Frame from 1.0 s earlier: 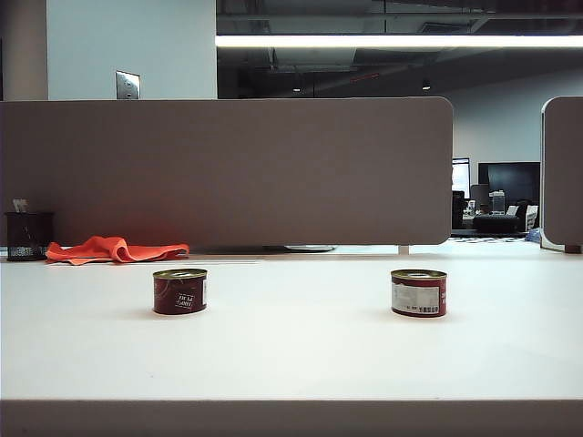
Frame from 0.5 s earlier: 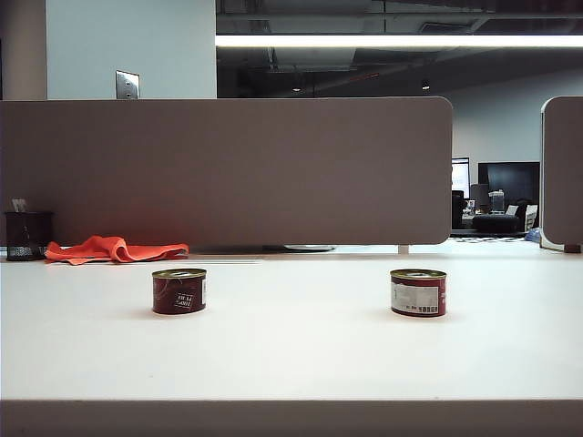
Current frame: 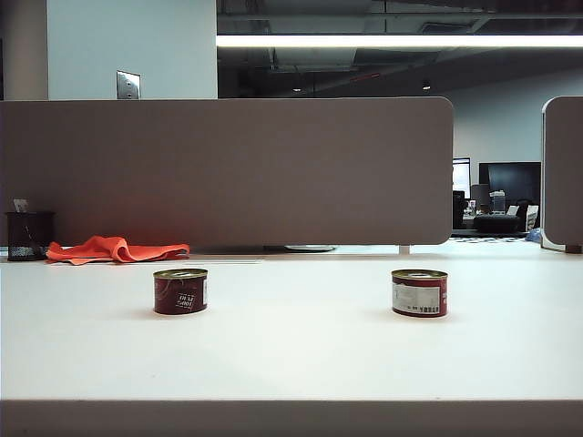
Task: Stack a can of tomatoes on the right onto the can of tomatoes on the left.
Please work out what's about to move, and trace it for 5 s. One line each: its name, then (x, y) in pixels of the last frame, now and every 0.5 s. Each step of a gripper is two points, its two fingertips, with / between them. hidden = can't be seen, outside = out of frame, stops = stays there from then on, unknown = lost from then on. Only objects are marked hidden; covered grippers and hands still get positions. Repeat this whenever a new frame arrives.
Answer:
red tomato can with white barcode label: (419, 293) (419, 293) (419, 293) (419, 293) (419, 293) (417, 292) (416, 292) (415, 292) (370, 269) (257, 209) (197, 225)
left gripper: outside (52, 5)/(42, 11) (68, 37)/(32, 52) (99, 22)/(63, 41) (103, 35)/(67, 52) (103, 37)/(67, 54) (101, 40)/(64, 57) (99, 41)/(63, 58) (83, 54)/(45, 63) (66, 69)/(28, 72) (62, 73)/(24, 75)
right gripper: outside (542, 38)/(552, 36) (471, 114)/(484, 110) (416, 163)/(477, 166) (395, 233)/(458, 235) (374, 270)/(441, 274) (383, 287)/(451, 285) (387, 289)/(444, 284) (344, 263)/(394, 260) (234, 202)/(282, 203) (172, 220)/(221, 216)

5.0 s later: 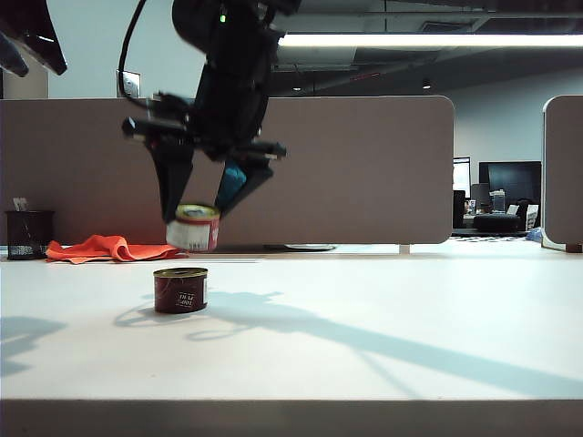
red tomato can with white barcode label: (193, 229) (185, 235) (182, 240) (179, 257) stops
left gripper: (62, 73)/(24, 75) (62, 73)/(24, 75) (62, 73)/(24, 75) (59, 71)/(26, 73) (46, 64)/(33, 65) (11, 16)/(5, 18) outside outside (10, 113)/(4, 120) (13, 161)/(6, 171) outside
right gripper: (169, 223)/(217, 219) (160, 230)/(211, 227) (156, 229)/(208, 228) (192, 184)/(239, 184) (337, 32)/(346, 26) outside outside outside outside (577, 136)/(579, 144) outside

